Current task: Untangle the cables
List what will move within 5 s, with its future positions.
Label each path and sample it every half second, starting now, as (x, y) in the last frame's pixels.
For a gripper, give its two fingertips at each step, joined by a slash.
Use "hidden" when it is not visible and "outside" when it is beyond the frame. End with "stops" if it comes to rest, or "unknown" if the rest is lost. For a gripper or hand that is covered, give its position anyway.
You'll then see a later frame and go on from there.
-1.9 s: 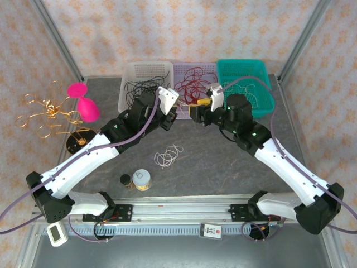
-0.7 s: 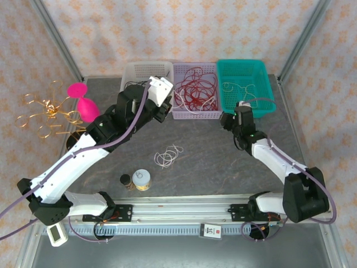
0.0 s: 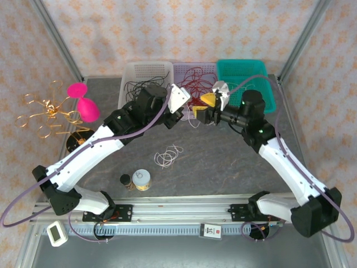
white cable: (194, 116) (211, 107) (228, 97) (243, 91) (247, 97) stops
white cable: (168, 156) (168, 156) (168, 156) (168, 156) (169, 156) (170, 154) (172, 144) (174, 137) (175, 133) (176, 127) (178, 118)
short white cable: (167, 157) (167, 157) (167, 157) (167, 157) (167, 157) (169, 155) (171, 146) (174, 138) (174, 140) (174, 144) (173, 150)
robot's left gripper: (181, 104)/(181, 104) (182, 106)/(183, 106) (171, 110)/(182, 120) (155, 130)/(167, 133) (150, 148)/(160, 150) (154, 156)/(157, 156) (164, 139)/(164, 139) (166, 126)/(166, 126) (167, 119)/(167, 120) (166, 109)/(167, 109) (169, 103)/(169, 103)
robot's right gripper: (194, 108)/(201, 98) (187, 110)/(188, 109) (222, 73)/(222, 73) (245, 86)/(249, 87) (241, 79)/(250, 82) (236, 89)/(245, 92) (193, 127)/(202, 123) (178, 131)/(186, 129) (182, 135)/(188, 135) (185, 139)/(194, 140) (188, 135)/(198, 129)

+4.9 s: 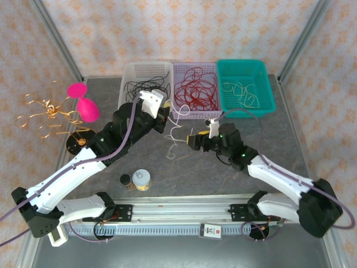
white cable: (178, 119) (178, 113) (177, 107) (181, 104) (185, 102) (190, 103) (199, 101) (230, 91) (240, 87) (235, 89) (234, 89)
short white cable: (172, 149) (179, 153) (185, 157) (184, 157) (182, 158) (182, 158) (182, 158) (182, 158) (182, 158) (182, 158) (185, 152)
robot's left gripper: (168, 103)/(169, 103) (172, 100)/(173, 100) (169, 83)/(169, 83) (168, 70)/(169, 70) (175, 78)/(175, 78) (177, 79)/(177, 79) (166, 75)/(183, 81) (164, 103)/(178, 108) (162, 137)/(174, 139) (165, 158)/(175, 160) (177, 144)/(177, 144)
robot's right gripper: (188, 137)/(199, 134) (176, 128)/(185, 120) (186, 143)/(195, 141) (192, 135)/(205, 132) (194, 121)/(208, 110) (177, 115)/(188, 104) (195, 100)/(195, 100) (244, 73)/(245, 73) (240, 88)/(248, 90) (240, 97)/(249, 100) (208, 111)/(220, 110)

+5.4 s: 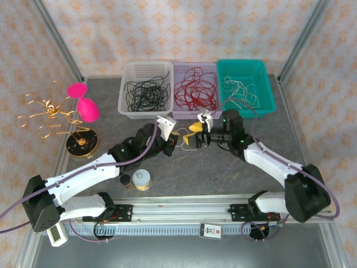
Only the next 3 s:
short white cable: (185, 140) (187, 136) (224, 109) (236, 99) stops
robot's left gripper: (178, 134)/(178, 134) (176, 134)/(176, 135) (168, 129)/(180, 136) (164, 134)/(177, 141) (131, 126)/(147, 127) (104, 128)/(120, 125) (101, 125)/(120, 122)
robot's right gripper: (184, 137)/(190, 129) (186, 128)/(186, 128) (230, 80)/(231, 80) (237, 83)/(249, 86) (243, 132)/(260, 137) (242, 123)/(261, 128) (243, 121)/(262, 126)

